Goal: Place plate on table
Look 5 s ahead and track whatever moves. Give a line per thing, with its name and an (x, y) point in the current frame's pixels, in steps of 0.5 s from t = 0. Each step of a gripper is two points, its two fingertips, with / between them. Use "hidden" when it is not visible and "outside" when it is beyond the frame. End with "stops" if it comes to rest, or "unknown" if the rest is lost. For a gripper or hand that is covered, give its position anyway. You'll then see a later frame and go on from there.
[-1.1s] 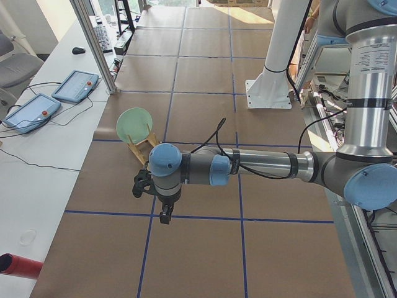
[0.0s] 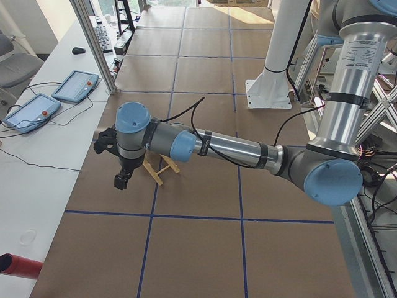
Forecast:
light green plate: hidden hidden hidden (135, 125) (135, 125) (134, 120) (131, 104) (128, 88) (159, 80) (181, 94) (192, 106)
black robot gripper: (117, 187)/(122, 189) (115, 163)/(119, 164) (112, 140)/(116, 140) (112, 123)/(115, 122) (118, 124)/(121, 123) (122, 118)/(124, 118) (118, 102)/(121, 101) (115, 86)/(118, 85) (146, 67)/(148, 66) (173, 81)/(174, 80) (185, 96)/(186, 94)

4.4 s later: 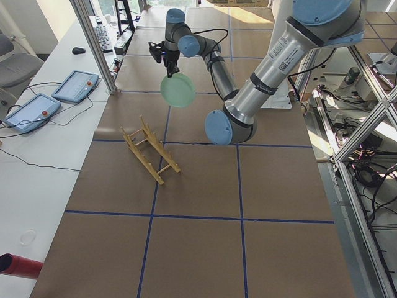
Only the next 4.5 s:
light green plate: (178, 90) (189, 103) (200, 116) (202, 118) stops
black robot gripper: (169, 77)/(171, 76) (182, 92)/(183, 90) (194, 107)/(195, 105) (181, 111)/(183, 111) (162, 113)/(165, 114) (146, 119)/(150, 123) (154, 175)/(159, 178) (163, 221)/(168, 223) (170, 225)/(175, 226) (175, 227)/(181, 228)

